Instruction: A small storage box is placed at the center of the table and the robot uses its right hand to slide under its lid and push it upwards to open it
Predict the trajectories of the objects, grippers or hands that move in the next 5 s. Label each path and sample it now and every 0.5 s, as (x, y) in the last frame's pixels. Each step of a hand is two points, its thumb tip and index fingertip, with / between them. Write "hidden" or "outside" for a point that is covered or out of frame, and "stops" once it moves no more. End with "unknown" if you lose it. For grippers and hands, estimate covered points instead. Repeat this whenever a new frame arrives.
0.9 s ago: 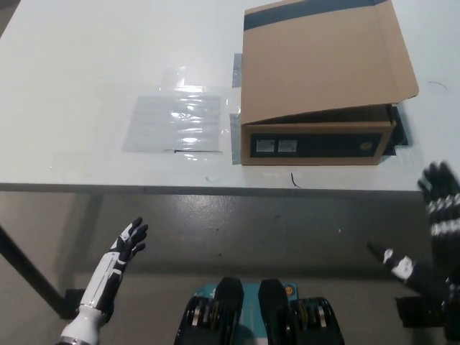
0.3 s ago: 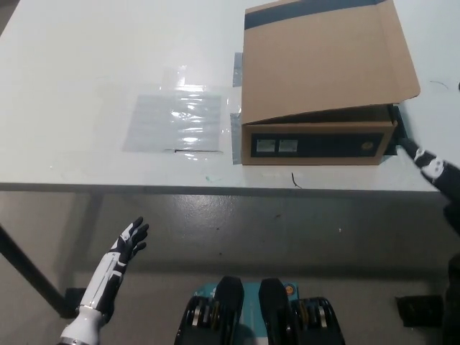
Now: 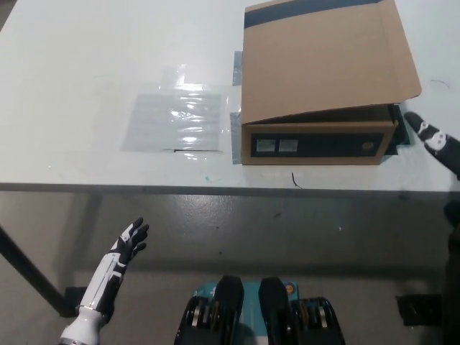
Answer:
brown cardboard box lid: (325, 58) (325, 58) (325, 58) (325, 58) (325, 58) (325, 58) (325, 58) (325, 58) (325, 58) (323, 54) (318, 48)
right robot hand: (407, 114)/(459, 54) (421, 82)/(459, 43) (425, 79)/(459, 44) (421, 82)/(459, 46) (420, 83)/(459, 47) (425, 80)/(458, 47) (438, 76)/(459, 49) (424, 87)/(459, 57) (414, 91)/(459, 58) (406, 85)/(454, 48) (399, 82)/(443, 46)

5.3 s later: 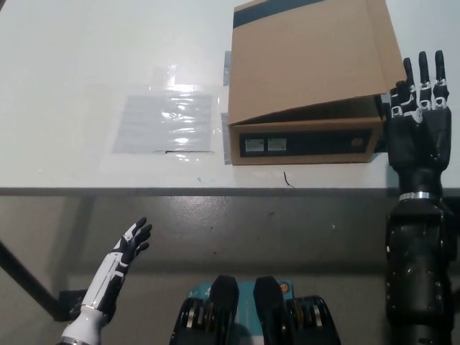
brown cardboard box lid: (313, 50) (312, 45) (313, 41) (313, 30) (286, 21) (223, 35) (160, 58) (159, 56) (158, 49) stops
left robot hand: (144, 218)/(151, 225) (144, 217)/(151, 224) (144, 216)/(151, 224) (145, 214)/(151, 222) (146, 213)/(151, 220) (148, 210)/(153, 218) (151, 208)/(156, 215) (153, 207)/(158, 214) (153, 206)/(159, 213) (153, 208)/(158, 216) (153, 211)/(158, 218)
right robot hand: (401, 83)/(439, 52) (415, 69)/(437, 49) (425, 56)/(433, 42) (405, 42)/(407, 29) (369, 13)/(369, 8) (286, 30)/(295, 23) (190, 77)/(213, 54) (141, 96)/(168, 48) (175, 64)/(207, 0) (291, 101)/(345, 0) (375, 245)/(437, 134)

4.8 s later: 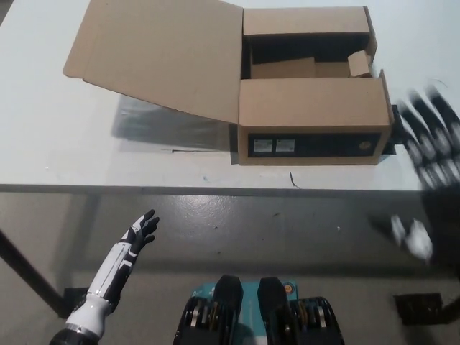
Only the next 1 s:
right robot hand: (370, 219)/(431, 89) (383, 283)/(446, 201) (364, 282)/(419, 216)

